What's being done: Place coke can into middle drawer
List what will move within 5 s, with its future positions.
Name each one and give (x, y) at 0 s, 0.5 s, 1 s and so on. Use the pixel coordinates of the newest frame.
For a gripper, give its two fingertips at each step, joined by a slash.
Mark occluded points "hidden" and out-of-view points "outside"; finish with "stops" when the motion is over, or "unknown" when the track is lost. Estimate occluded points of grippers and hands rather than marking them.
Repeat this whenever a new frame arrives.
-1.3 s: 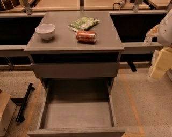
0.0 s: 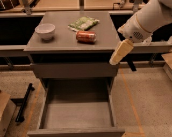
red coke can: (86, 37) (86, 37) (86, 37) (86, 37) (86, 37) (86, 37) (86, 37) (86, 37) (85, 37) (83, 36) (84, 36)
robot gripper: (112, 63)/(118, 31) (110, 59)/(117, 31) (107, 56)/(116, 32) (104, 53)/(115, 32) (102, 51)/(113, 32) (100, 50)/(111, 31) (93, 47)/(103, 30) (85, 45)/(95, 30) (81, 44)/(89, 31) (80, 44)/(85, 34) (84, 45)/(87, 37)

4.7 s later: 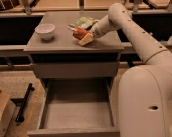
red coke can: (83, 35) (88, 36) (97, 37) (101, 51) (102, 60) (96, 67) (89, 82) (84, 92) (83, 96) (81, 104) (81, 111)
robot gripper: (81, 44)/(84, 36) (88, 46)/(90, 37) (98, 48)/(101, 39) (103, 61)/(105, 52) (104, 71)/(106, 62) (98, 77)/(100, 68) (91, 91)/(93, 83) (86, 101)/(87, 93) (85, 104)/(86, 97) (83, 111)/(85, 105) (83, 118)/(84, 111)

